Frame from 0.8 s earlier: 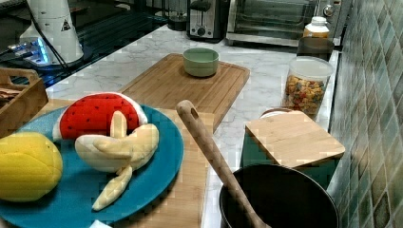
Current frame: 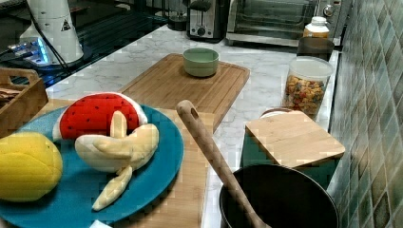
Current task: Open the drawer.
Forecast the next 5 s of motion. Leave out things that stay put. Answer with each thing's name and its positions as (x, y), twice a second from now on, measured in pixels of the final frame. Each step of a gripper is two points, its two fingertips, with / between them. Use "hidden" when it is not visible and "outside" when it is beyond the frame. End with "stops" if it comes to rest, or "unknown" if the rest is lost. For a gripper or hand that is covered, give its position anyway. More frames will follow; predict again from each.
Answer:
robot gripper: outside outside (150, 41)/(167, 31) (127, 65)/(146, 54) (127, 86)/(144, 78) (127, 104)/(142, 98) (125, 112)/(141, 105) (129, 115)/(145, 108) (123, 111)/(141, 106) (120, 111)/(141, 105) (128, 102)/(149, 95)

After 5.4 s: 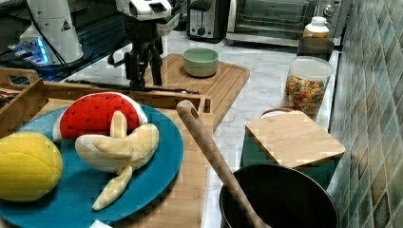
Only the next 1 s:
wooden drawer: (116, 120) (124, 102) (128, 92)
robot gripper: (137, 92)/(157, 85) (147, 76)/(160, 71) (154, 66)/(162, 62)

